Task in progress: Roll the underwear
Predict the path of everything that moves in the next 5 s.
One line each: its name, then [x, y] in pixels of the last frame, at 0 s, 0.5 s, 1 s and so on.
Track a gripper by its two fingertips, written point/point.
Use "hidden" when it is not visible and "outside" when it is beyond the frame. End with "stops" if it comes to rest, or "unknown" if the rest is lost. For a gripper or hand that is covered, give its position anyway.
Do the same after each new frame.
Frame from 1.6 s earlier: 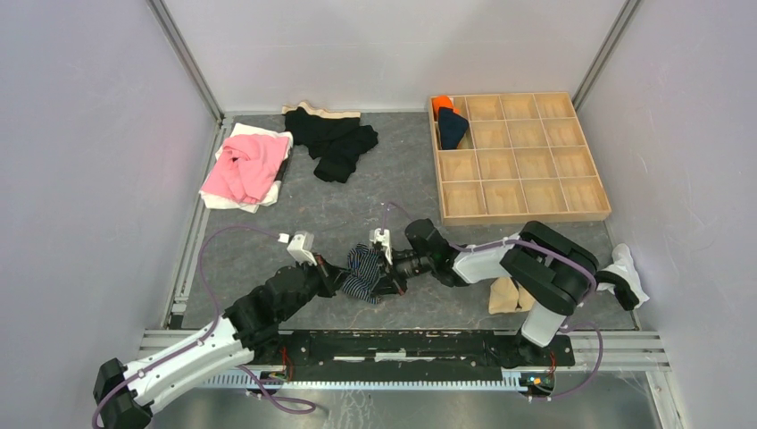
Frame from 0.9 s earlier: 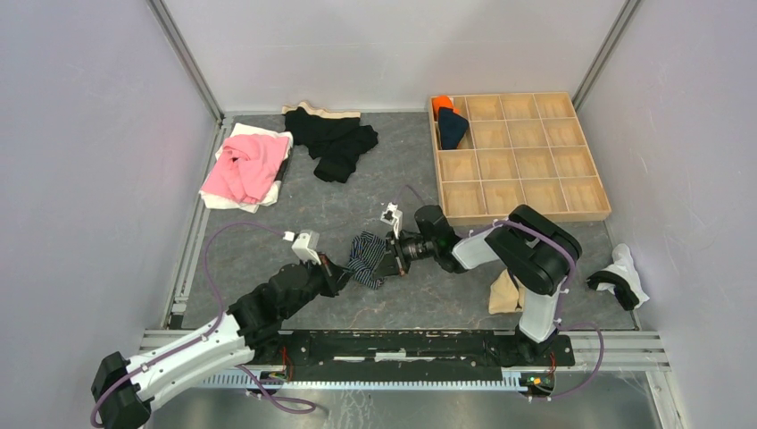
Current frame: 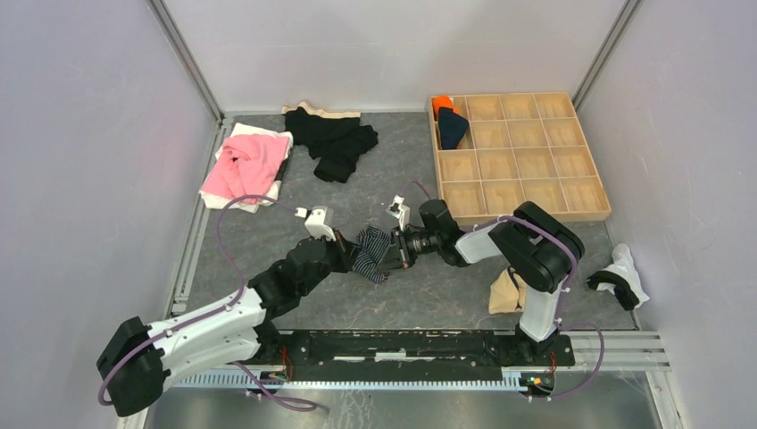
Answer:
dark striped underwear: [374, 255] [374, 268] [375, 274] [376, 270] [376, 270] [375, 266] [375, 262] stops
robot's left gripper: [361, 245]/[361, 245] [360, 250]/[360, 250] [368, 263]/[368, 263] [374, 273]/[374, 273] [374, 275]/[374, 275] [371, 268]/[371, 268] [370, 264]/[370, 264] stops
robot's right gripper: [377, 270]/[377, 270] [381, 292]/[381, 292] [379, 284]/[379, 284] [382, 280]/[382, 280] [382, 279]/[383, 279] [382, 271]/[386, 269] [392, 257]/[400, 249] [381, 280]/[387, 255] [375, 285]/[378, 262] [378, 280]/[380, 267] [374, 281]/[376, 272]

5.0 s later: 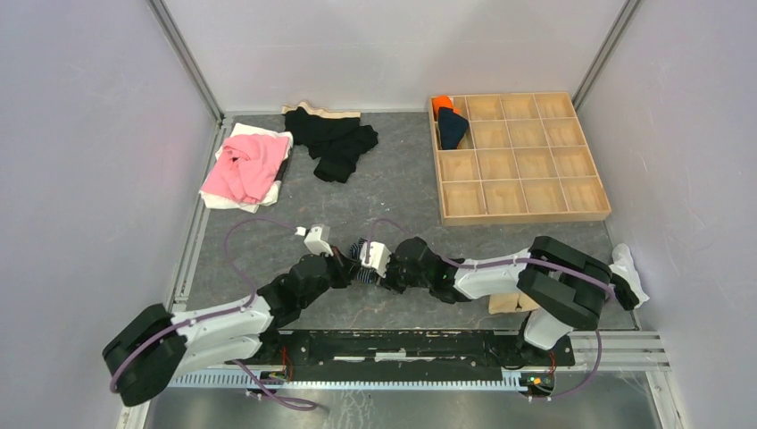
dark striped underwear: [369, 262] [369, 263] [370, 265] [371, 269] [370, 267] [370, 267] [370, 267] [370, 267] [365, 266] [360, 269] [359, 274]
robot's left gripper: [361, 263]/[361, 263] [364, 268]/[364, 268] [369, 269]/[369, 269] [370, 270]/[370, 270] [368, 268]/[368, 268] [367, 266]/[367, 266] [367, 266]/[367, 266] [367, 266]/[367, 266] [360, 265]/[360, 265] [337, 259]/[337, 259] [351, 271]/[351, 271]
robot's right gripper: [374, 281]/[376, 273] [375, 281]/[378, 276] [376, 285]/[378, 281] [377, 287]/[380, 284] [380, 282]/[389, 272] [383, 273]/[391, 252] [373, 290]/[373, 265] [374, 282]/[373, 266] [372, 275]/[372, 271] [364, 276]/[364, 272] [364, 283]/[365, 280]

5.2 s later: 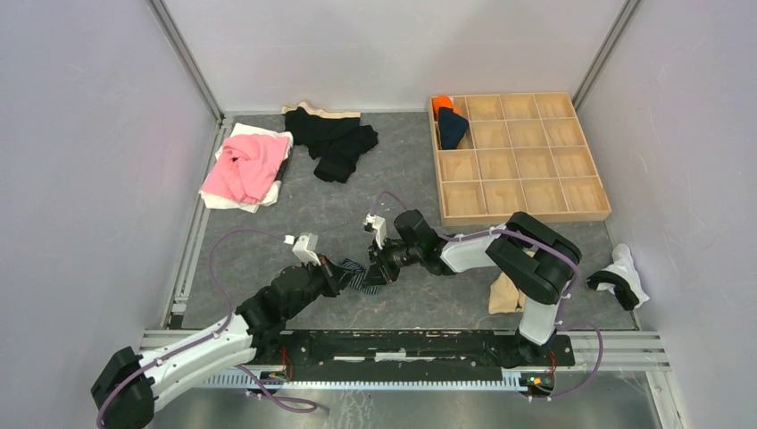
dark striped underwear: [360, 276] [361, 277] [362, 276] [363, 276] [364, 276] [364, 276] [364, 276] [366, 274] [384, 245] [446, 150] [453, 157]
robot's left gripper: [355, 270]/[355, 270] [358, 270]/[358, 270] [359, 269]/[359, 269] [360, 268]/[360, 268] [360, 268]/[360, 268] [360, 268]/[360, 268] [360, 269]/[360, 269] [358, 267]/[358, 267] [341, 255]/[348, 253] [338, 271]/[355, 268] [337, 273]/[355, 271]
robot's right gripper: [363, 285]/[365, 282] [363, 285]/[365, 282] [366, 290]/[375, 279] [379, 278]/[397, 258] [366, 275]/[381, 255] [357, 280]/[372, 262] [361, 281]/[368, 272] [366, 277]/[366, 277] [384, 244]/[384, 244] [454, 154]/[454, 154] [454, 158]/[454, 158]

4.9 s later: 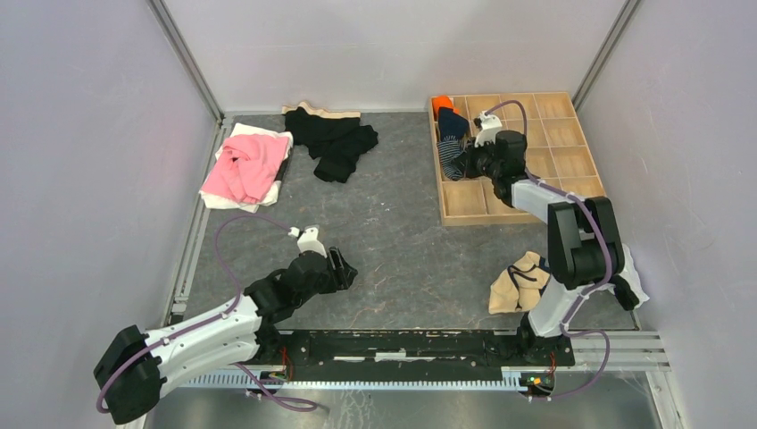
robot's left gripper: [337, 273]/[355, 271] [337, 274]/[355, 271] [338, 273]/[356, 271] [338, 274]/[356, 272] [336, 274]/[354, 272] [330, 245]/[351, 242] [308, 241]/[334, 236] [315, 239]/[344, 237] [320, 240]/[349, 239] stops
robot's right gripper: [455, 160]/[455, 160] [452, 159]/[452, 159] [452, 165]/[454, 165] [448, 168]/[458, 166] [454, 152]/[471, 149] [480, 149]/[501, 147] [485, 206]/[506, 201] [498, 226]/[523, 229] [515, 230]/[547, 244] [568, 232]/[598, 254] [594, 256]/[619, 281]

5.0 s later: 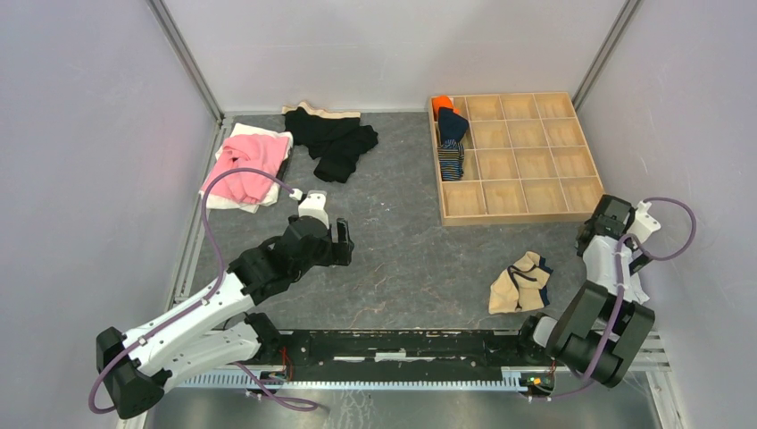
white underwear with black trim: [621, 279] [619, 276] [600, 219] [495, 159] [381, 241] [388, 271] [388, 271] [387, 271] [390, 271] [419, 270] [412, 277]
robot's left gripper: [322, 241]/[351, 244] [322, 241]/[351, 244] [321, 241]/[351, 243] [299, 231]/[328, 227] [293, 235]/[321, 229] [316, 250]/[342, 247] [329, 264]/[354, 264] [330, 263]/[354, 263] [329, 264]/[353, 263] [329, 256]/[353, 255] [325, 253]/[350, 252]
robot's right gripper: [594, 257]/[618, 281] [603, 271]/[603, 271] [604, 214]/[604, 214] [495, 154]/[495, 154] [400, 244]/[402, 241] [433, 261]/[455, 250] [420, 282]/[436, 273] [418, 281]/[425, 277] [425, 272]/[425, 272] [440, 241]/[440, 241] [382, 281]/[382, 280]

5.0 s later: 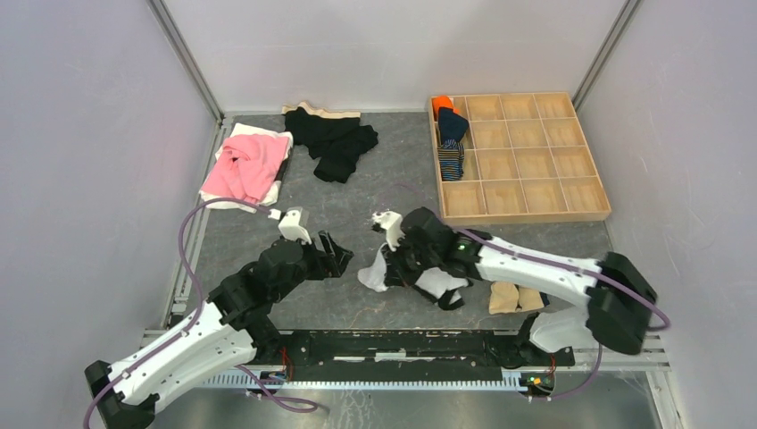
white underwear with black trim: [413, 277] [396, 278] [396, 279] [394, 278] [393, 277] [390, 276] [360, 289] [400, 277] stops
robot's left gripper: [326, 253]/[351, 252] [324, 255]/[349, 254] [337, 277]/[361, 274] [323, 271]/[344, 261] [301, 262]/[322, 250] [292, 264]/[312, 251] [284, 264]/[303, 249] [297, 262]/[317, 247] [319, 271]/[341, 260] [325, 272]/[347, 262] [325, 273]/[347, 263]
robot's right gripper: [385, 281]/[386, 280] [383, 260]/[400, 243] [425, 276]/[444, 262] [381, 303]/[388, 274] [370, 296]/[368, 275] [363, 279]/[363, 279] [361, 244]/[361, 244] [426, 244]/[448, 234] [400, 257]/[411, 239] [387, 262]/[395, 246] [396, 246]/[396, 246]

